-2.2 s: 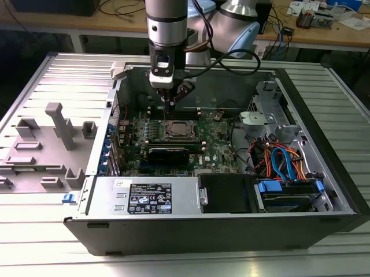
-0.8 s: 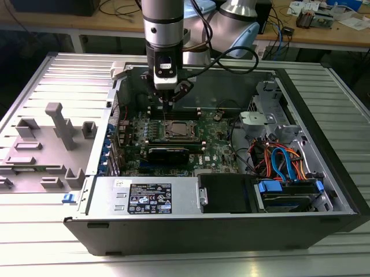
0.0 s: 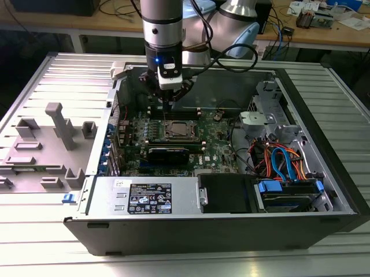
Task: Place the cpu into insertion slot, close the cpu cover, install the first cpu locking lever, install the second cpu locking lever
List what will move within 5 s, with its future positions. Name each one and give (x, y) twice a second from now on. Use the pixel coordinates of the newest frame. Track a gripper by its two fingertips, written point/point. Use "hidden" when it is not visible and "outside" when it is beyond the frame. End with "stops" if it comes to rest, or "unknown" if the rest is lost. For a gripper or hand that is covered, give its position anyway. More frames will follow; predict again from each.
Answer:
gripper: (168, 111)/(168, 111) (165, 111)/(165, 111) (164, 111)/(163, 111) (164, 111)/(163, 111) (164, 111)/(163, 111) (164, 111)/(163, 111) (164, 111)/(163, 111) (163, 111)/(163, 111) (163, 111)/(163, 111) (163, 110)/(163, 110) (160, 110)/(160, 110)

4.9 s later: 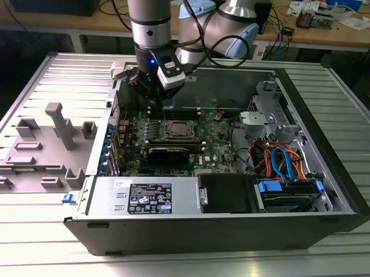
metal cpu locking lever: (164, 111) (164, 111) (164, 111) (164, 111) (165, 111) (168, 112) (171, 113) (174, 114) stops
gripper: (160, 110)/(160, 110) (160, 111)/(159, 111) (158, 110)/(158, 110) (158, 110)/(158, 110) (158, 108)/(158, 108) (159, 107)/(158, 107) (160, 107)/(160, 107) (167, 107)/(167, 107) (170, 109)/(170, 109) stops

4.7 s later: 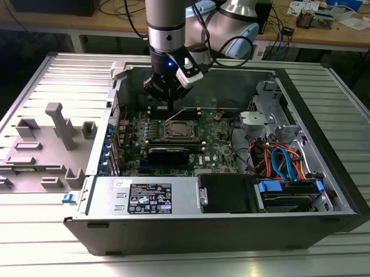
gripper: (171, 111)/(171, 111) (171, 111)/(171, 111) (173, 112)/(172, 112) (173, 112)/(173, 112) (174, 113)/(174, 113) stops

